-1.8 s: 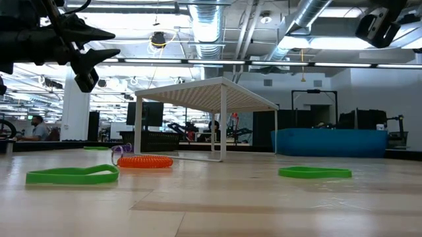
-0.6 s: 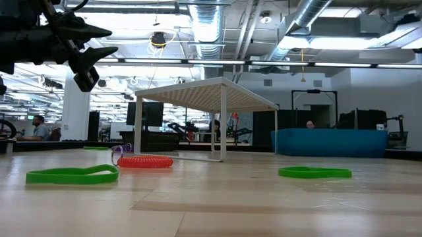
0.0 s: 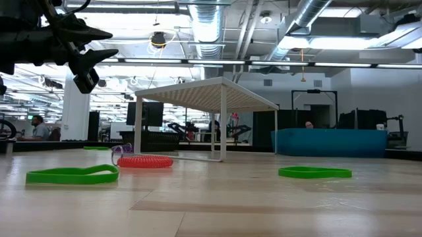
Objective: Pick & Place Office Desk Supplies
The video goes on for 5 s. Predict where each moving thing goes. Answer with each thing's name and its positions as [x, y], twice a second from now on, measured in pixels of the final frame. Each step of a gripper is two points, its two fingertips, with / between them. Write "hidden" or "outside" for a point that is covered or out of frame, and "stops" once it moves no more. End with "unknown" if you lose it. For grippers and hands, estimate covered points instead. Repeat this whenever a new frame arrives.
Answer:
yellow coil wristband: hidden hidden hidden hidden hidden hidden hidden hidden hidden [388, 84] [407, 71]
robot's right gripper: outside outside outside outside outside outside outside outside outside [357, 79]/[357, 79] [402, 69]/[402, 69]

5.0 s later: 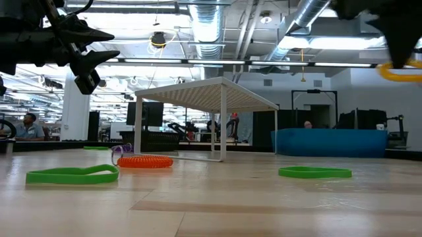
robot's left gripper: [119, 53]/[114, 40] [119, 53]/[114, 40] [120, 55]/[116, 41] [121, 56]/[118, 43] [121, 56]/[118, 43] [118, 53]/[113, 39] [133, 45]/[129, 33] [171, 5]/outside [141, 33]/[130, 13] [121, 104]/[102, 93] [119, 146]/[101, 144]
robot's right gripper: [402, 69]/[402, 69] outside outside outside outside [366, 59]/[372, 64] [362, 60]/[367, 65] [360, 58]/[366, 64] [359, 51]/[364, 57] [356, 50]/[361, 56] [357, 48]/[362, 54]

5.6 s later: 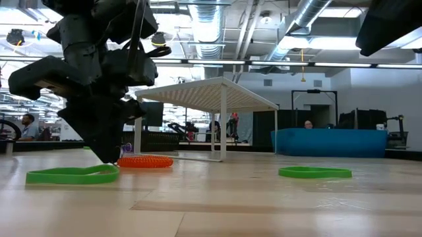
orange coil wristband with key ring: [144, 161] [157, 151] hidden hidden hidden hidden hidden hidden hidden [251, 1] [303, 17]
robot's left gripper: [113, 160]/[109, 159] [135, 114]/[135, 114] outside outside outside outside outside outside outside outside outside
robot's right gripper: [357, 48]/[362, 55] [356, 48]/[361, 54] outside outside outside outside outside outside outside outside [304, 20]/[304, 21]

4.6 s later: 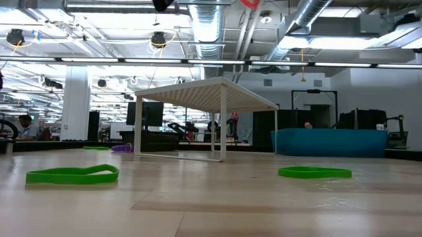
orange coil wristband with key ring: [251, 1] [316, 20] [415, 46] hidden hidden hidden hidden hidden hidden hidden hidden
robot's left gripper: outside outside outside outside outside outside outside [167, 19]/[173, 12] [117, 66]/[124, 60] [105, 111]/[117, 102] [112, 133]/[123, 122]
robot's right gripper: outside [319, 20]/[318, 21] outside outside outside outside outside outside outside outside outside

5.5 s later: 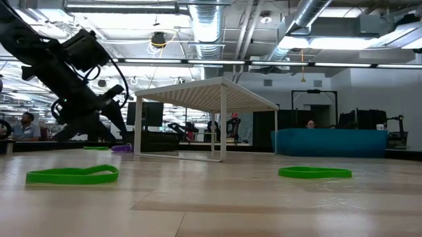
purple coil wristband with key ring: [123, 148] [123, 148] [123, 148] [123, 148] [124, 148] [131, 134] [139, 113] [152, 72] [169, 16] hidden hidden
robot's left gripper: [118, 141]/[126, 131] [125, 146]/[131, 138] [127, 147]/[131, 141] [128, 144]/[128, 144] [131, 142]/[131, 142] [138, 126]/[138, 126] [140, 102]/[140, 102] [149, 60]/[149, 60] [167, 6]/[167, 6] outside outside
robot's right gripper: outside outside outside outside outside outside outside outside [368, 37]/[376, 42] outside outside

